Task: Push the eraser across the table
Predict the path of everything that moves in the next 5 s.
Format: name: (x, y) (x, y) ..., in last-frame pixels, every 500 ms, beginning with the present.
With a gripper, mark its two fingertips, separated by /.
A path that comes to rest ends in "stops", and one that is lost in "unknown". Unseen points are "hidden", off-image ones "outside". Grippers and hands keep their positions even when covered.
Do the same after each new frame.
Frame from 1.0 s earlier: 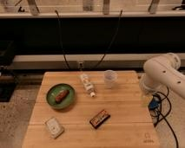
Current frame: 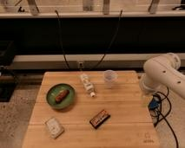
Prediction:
robot's right gripper: (143, 107)/(137, 86) (143, 107)/(137, 86) (136, 112)/(130, 91) (133, 115)/(126, 95) (130, 118)/(123, 97) (127, 120)/(120, 100) (126, 121)/(119, 101) (125, 122)/(117, 102) (124, 123)/(116, 103) (122, 122)/(116, 107) (119, 117)/(117, 113)

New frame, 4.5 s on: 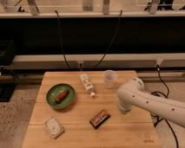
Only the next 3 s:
black eraser with orange label: (100, 119) (100, 119) (100, 119) (99, 119) (98, 119) (95, 119) (91, 119)
robot's right gripper: (122, 122)/(116, 107) (119, 117)/(117, 113) (115, 119)/(114, 117) (108, 120)/(107, 119) (107, 120)/(106, 119) (103, 119)/(102, 118) (101, 119)/(100, 118)

